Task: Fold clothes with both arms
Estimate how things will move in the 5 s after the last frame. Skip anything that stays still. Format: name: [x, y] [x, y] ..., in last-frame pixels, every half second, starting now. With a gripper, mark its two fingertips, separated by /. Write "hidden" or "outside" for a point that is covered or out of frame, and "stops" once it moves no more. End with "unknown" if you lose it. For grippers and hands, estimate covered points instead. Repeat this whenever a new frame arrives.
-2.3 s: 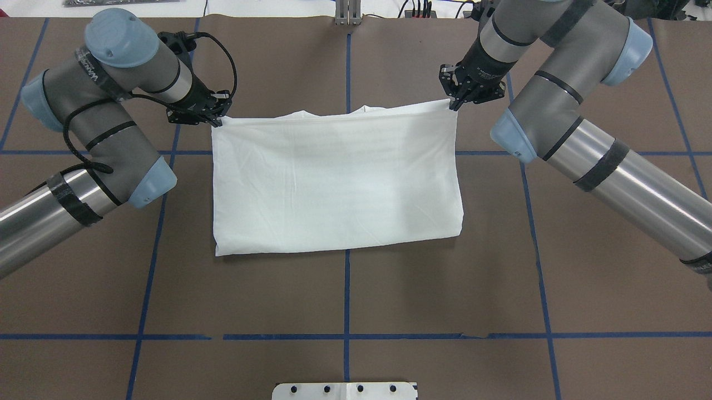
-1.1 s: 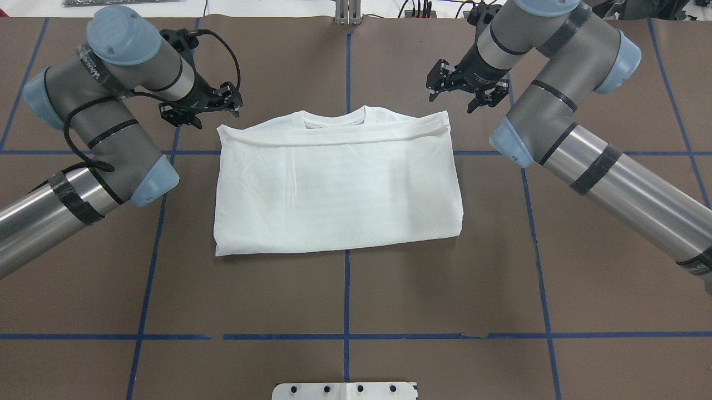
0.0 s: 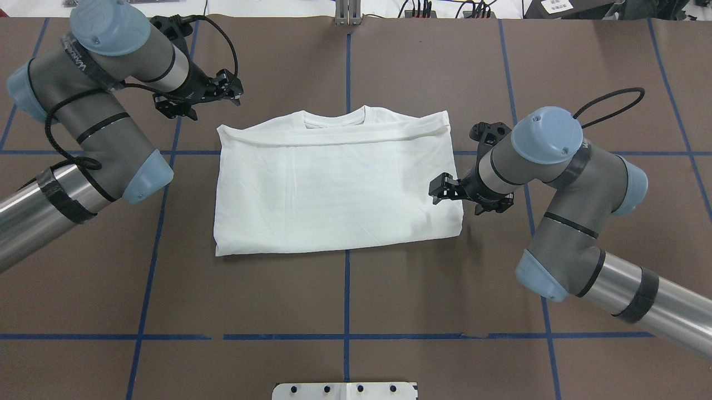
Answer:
white T-shirt: [337, 181] [337, 181] [337, 181] [340, 183] [361, 195] [391, 224] [423, 262] [436, 286] stops
robot's left gripper: [198, 116]/[237, 103] [198, 115]/[237, 102] [197, 114]/[236, 101] [196, 114]/[235, 101] [197, 113]/[236, 100] [199, 112]/[238, 98] [201, 109]/[240, 95] [204, 109]/[243, 94] [222, 137]/[262, 123] [259, 222]/[298, 201] [289, 302]/[327, 277]
robot's right gripper: [435, 201]/[474, 210] [438, 224]/[477, 232] [438, 228]/[467, 234] [454, 228]/[455, 229] [479, 241]/[481, 242] [503, 292]/[504, 293] [526, 365]/[528, 365] outside [486, 364]/[517, 361] [485, 265]/[529, 269] [479, 227]/[522, 234]

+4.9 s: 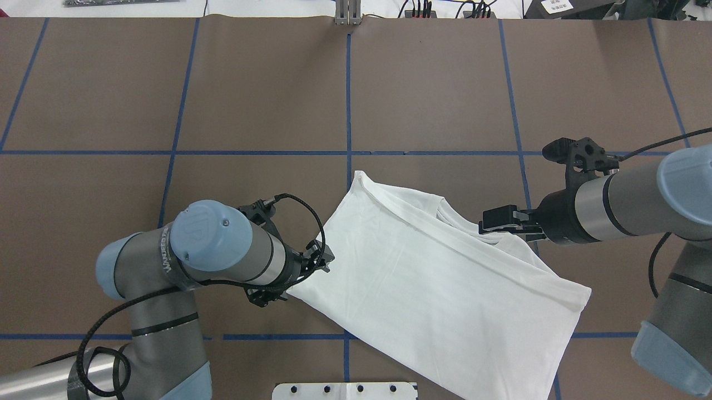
white T-shirt: [436, 288] [436, 288] [436, 288] [437, 288] [439, 287] [418, 271] [391, 245] [358, 203] [348, 185] stops
robot's left gripper: [286, 291]/[325, 266] [289, 314]/[326, 289] [288, 306]/[321, 284] [292, 301]/[315, 286] [304, 286]/[305, 285] [290, 238]/[291, 238] [277, 166]/[277, 165] [277, 101]/[277, 100] [278, 77]/[289, 72] [250, 73]/[284, 61] [205, 102]/[243, 92]
robot's right gripper: [481, 230]/[524, 236] [476, 226]/[519, 232] [474, 224]/[517, 231] [474, 225]/[517, 231] [474, 224]/[517, 231] [474, 224]/[517, 230] [473, 223]/[515, 230] [469, 221]/[512, 228] [468, 222]/[510, 228] [460, 216]/[503, 221] [429, 217]/[474, 214]

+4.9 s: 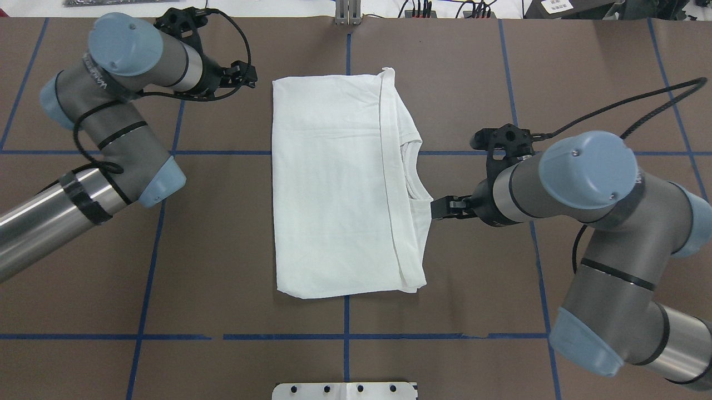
robot's left gripper: [215, 95]/[252, 86] [180, 123]/[221, 114] [178, 137]/[220, 127] [183, 146]/[226, 136] [188, 150]/[230, 141] [196, 156]/[238, 147] [203, 157]/[245, 147] [209, 162]/[250, 151] [224, 188]/[265, 176] [267, 266]/[305, 245] [273, 296]/[310, 275]
robot's right gripper: [439, 215]/[484, 214] [395, 235]/[438, 226] [385, 253]/[425, 239] [392, 260]/[431, 246] [399, 262]/[438, 248] [406, 256]/[444, 241] [427, 250]/[465, 235] [449, 248]/[487, 231] [438, 230]/[479, 216] [426, 224]/[470, 217] [423, 225]/[467, 220]

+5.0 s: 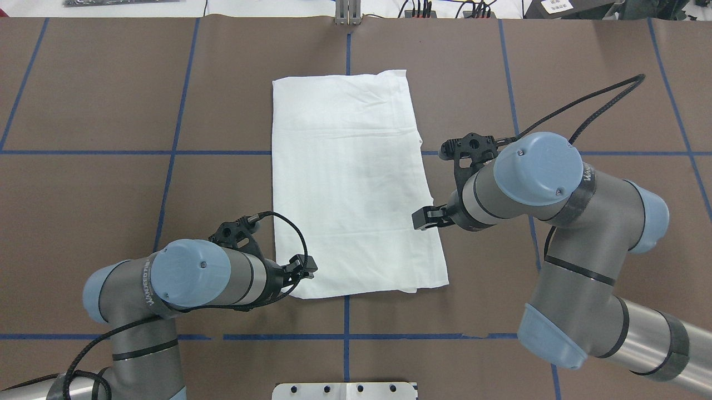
robot's left gripper: [273, 296]/[309, 275] [274, 296]/[306, 277] [277, 293]/[301, 280] [280, 292]/[299, 281] [290, 280]/[291, 279] [294, 275]/[295, 274] stops
robot's right gripper: [423, 225]/[467, 220] [423, 225]/[467, 219] [424, 225]/[467, 219] [424, 224]/[468, 218] [423, 224]/[467, 219] [408, 240]/[453, 251] [399, 248]/[439, 269] [394, 259]/[431, 285] [393, 272]/[429, 297] stops

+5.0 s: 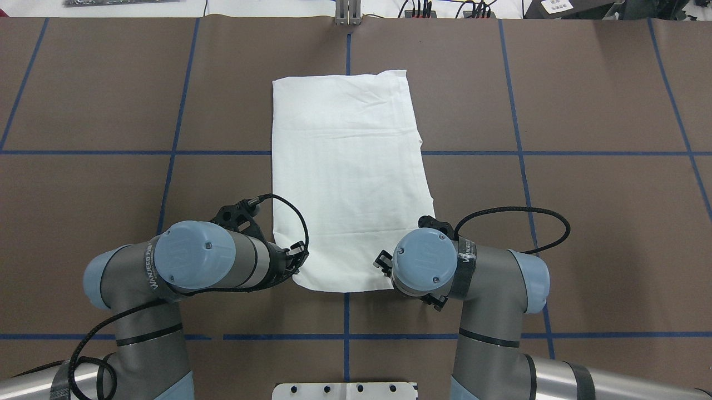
white T-shirt: [352, 186] [352, 186] [352, 186] [352, 186] [352, 186] [351, 188] [350, 214] [348, 241] [347, 263] [346, 252] [345, 240]
robot's left gripper: [294, 269]/[295, 268] [294, 269]/[295, 268] [294, 269]/[295, 268] [294, 269]/[295, 268] [293, 265]/[294, 264] [292, 265]/[294, 264] [294, 265]/[295, 264] [292, 287]/[294, 286] [277, 354]/[279, 353] [269, 344]/[270, 343] [267, 269]/[269, 268]
robot's right gripper: [390, 273]/[425, 298] [390, 273]/[425, 298] [392, 274]/[427, 299] [393, 278]/[425, 301] [393, 283]/[414, 298] [401, 288]/[404, 290] [398, 285]/[400, 286] [396, 302]/[399, 304] [405, 350]/[409, 352] [399, 326]/[402, 329] [401, 262]/[404, 264]

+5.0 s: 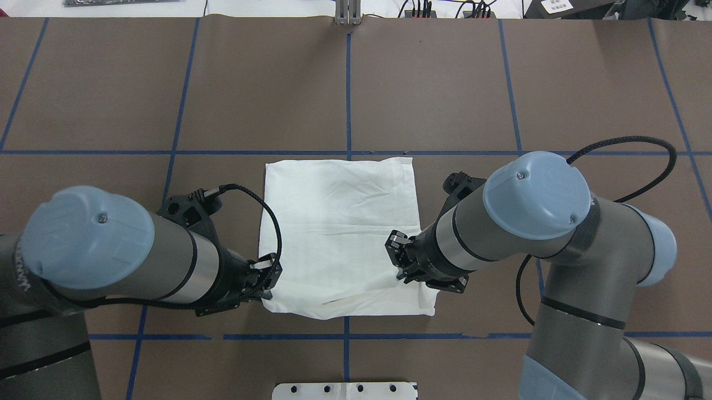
white T-shirt: [345, 239] [342, 228] [340, 223] [339, 220] stops
robot's left gripper: [267, 264]/[269, 263] [267, 218]/[268, 217] [265, 193]/[267, 192] [270, 182]/[271, 181] [267, 177]/[268, 176] [269, 174]/[270, 173] [243, 162]/[267, 146] [224, 156]/[261, 134] [162, 129]/[204, 118] [32, 71]/[83, 79] outside
robot's right gripper: [399, 258]/[402, 260] [388, 215]/[391, 217] [383, 185]/[386, 186] [378, 176]/[381, 177] [377, 175]/[380, 176] [380, 172]/[383, 174] [380, 152]/[401, 165] [385, 136]/[424, 157] [467, 102]/[510, 112] [590, 75]/[638, 70] [703, 81]/outside

